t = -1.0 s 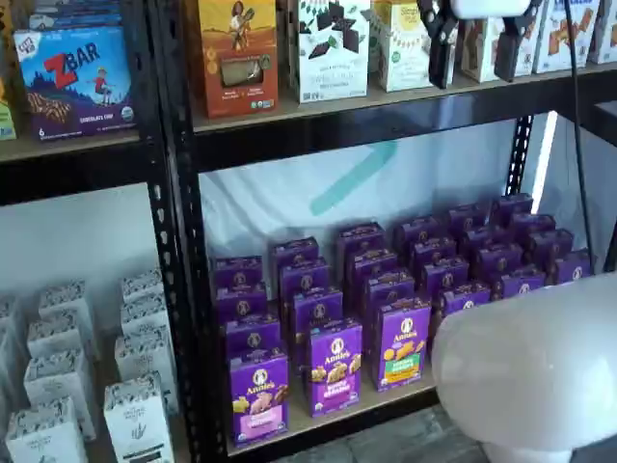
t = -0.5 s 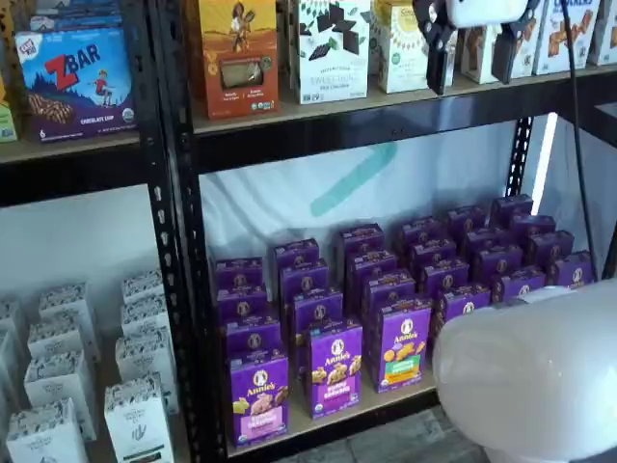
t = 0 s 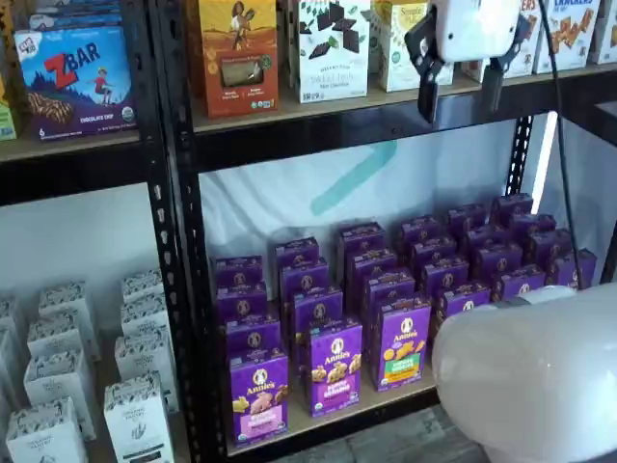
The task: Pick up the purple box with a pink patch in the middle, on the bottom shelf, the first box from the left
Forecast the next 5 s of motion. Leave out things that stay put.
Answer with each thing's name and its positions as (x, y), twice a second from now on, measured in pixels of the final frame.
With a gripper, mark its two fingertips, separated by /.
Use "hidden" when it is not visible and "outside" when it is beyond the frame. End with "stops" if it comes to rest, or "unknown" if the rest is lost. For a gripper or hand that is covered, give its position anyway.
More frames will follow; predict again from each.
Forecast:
robot gripper: (429, 123)/(492, 112) (415, 176)/(473, 167) (398, 231)/(451, 224) (384, 261)/(435, 254) (369, 291)/(420, 284) (354, 319)/(403, 312) (338, 335)/(383, 328) (319, 345)/(362, 337) (299, 352)/(340, 344) (293, 351)/(334, 344) (289, 351)/(330, 343)

